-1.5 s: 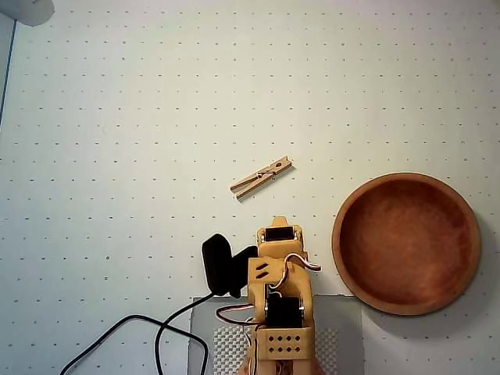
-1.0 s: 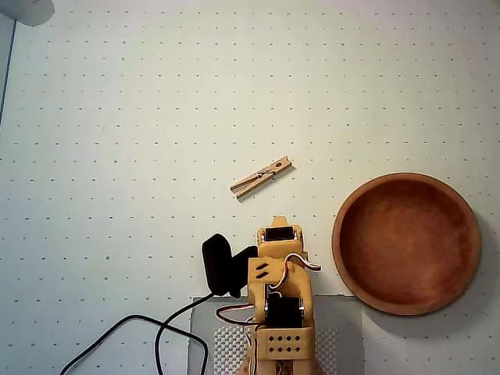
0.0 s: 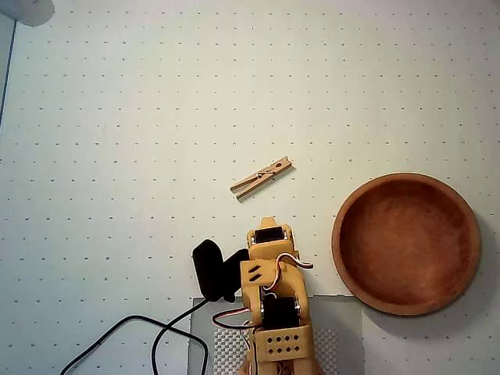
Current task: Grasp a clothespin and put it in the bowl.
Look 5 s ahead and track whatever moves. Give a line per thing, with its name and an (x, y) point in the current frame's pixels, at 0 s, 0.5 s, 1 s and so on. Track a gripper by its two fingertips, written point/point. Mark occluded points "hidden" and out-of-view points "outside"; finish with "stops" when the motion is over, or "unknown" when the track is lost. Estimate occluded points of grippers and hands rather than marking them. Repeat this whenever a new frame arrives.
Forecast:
gripper: (266, 216)/(265, 216) (251, 218)/(251, 218) (252, 209)/(252, 209) (266, 194)/(266, 193) (279, 162)/(279, 162) (292, 155)/(292, 155) (278, 155)/(278, 155) (259, 151)/(259, 151) (256, 153)/(256, 153) (257, 164)/(251, 150) (259, 175)/(244, 154)

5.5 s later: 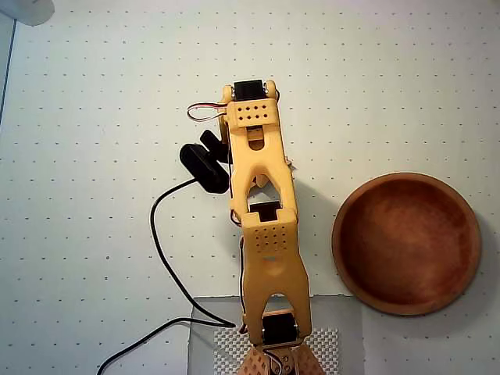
wooden clothespin: (262, 177) (262, 177) (262, 178) (263, 180) (263, 180) (264, 161) (288, 143) (348, 151) (396, 156) hidden hidden
gripper: (260, 179)/(245, 158) (265, 181)/(253, 160) (265, 182)/(255, 160) (265, 182)/(257, 165) (265, 183)/(261, 176) (263, 157)/(259, 149) (267, 129)/(259, 120) (346, 132)/(336, 124) (424, 173)/(415, 165) (420, 218)/(412, 210) (404, 239)/(397, 230)

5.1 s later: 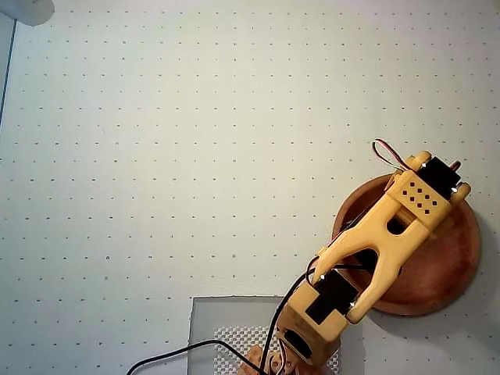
gripper: (404, 239)/(397, 230) (396, 248)/(389, 240) (398, 247)/(391, 239) (412, 228)/(392, 206) (382, 177)/(382, 177) (310, 109)/(310, 109) (296, 131)/(296, 131) (275, 183)/(275, 183) (281, 203)/(281, 203) (282, 213)/(282, 213) (282, 213)/(282, 213)

